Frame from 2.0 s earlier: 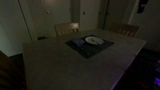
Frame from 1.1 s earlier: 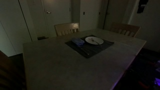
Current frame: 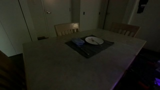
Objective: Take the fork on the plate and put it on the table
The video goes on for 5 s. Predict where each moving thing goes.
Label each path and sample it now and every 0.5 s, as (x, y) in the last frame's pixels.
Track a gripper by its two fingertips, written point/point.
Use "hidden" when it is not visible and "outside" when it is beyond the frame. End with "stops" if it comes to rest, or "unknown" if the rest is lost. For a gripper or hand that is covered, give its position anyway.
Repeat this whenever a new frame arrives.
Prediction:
gripper: (139, 13)/(141, 12) (139, 13)/(141, 12) (138, 13)/(140, 12) (137, 12)/(140, 12) (136, 13)/(139, 12) (134, 14)/(138, 14) (128, 17)/(131, 18) (119, 21)/(122, 22) (116, 22)/(118, 23) (115, 22)/(117, 23) (111, 25)/(112, 26)

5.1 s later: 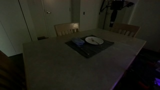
gripper: (111, 25)/(111, 27) (106, 29)/(104, 31) (105, 30)/(103, 32) (104, 35)/(99, 37) (104, 35)/(99, 37) (103, 36)/(96, 38) (101, 39)/(94, 40) (99, 40)/(92, 41) (99, 42)/(92, 43) (98, 43)/(94, 43) (96, 43)/(96, 43)

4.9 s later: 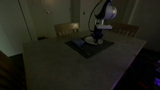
metal fork: (96, 42) (96, 42) (95, 41) (95, 41) (94, 42) (92, 44) (91, 46) (91, 46) (91, 47) stops
gripper: (97, 43)/(95, 43) (96, 43)/(96, 43) (95, 42)/(94, 42) (95, 41)/(94, 41) (94, 44)/(94, 44) (92, 47)/(92, 47) (91, 46)/(90, 46) (90, 46)/(89, 47) (90, 48)/(89, 48) (90, 47)/(87, 48) (92, 43)/(86, 44)

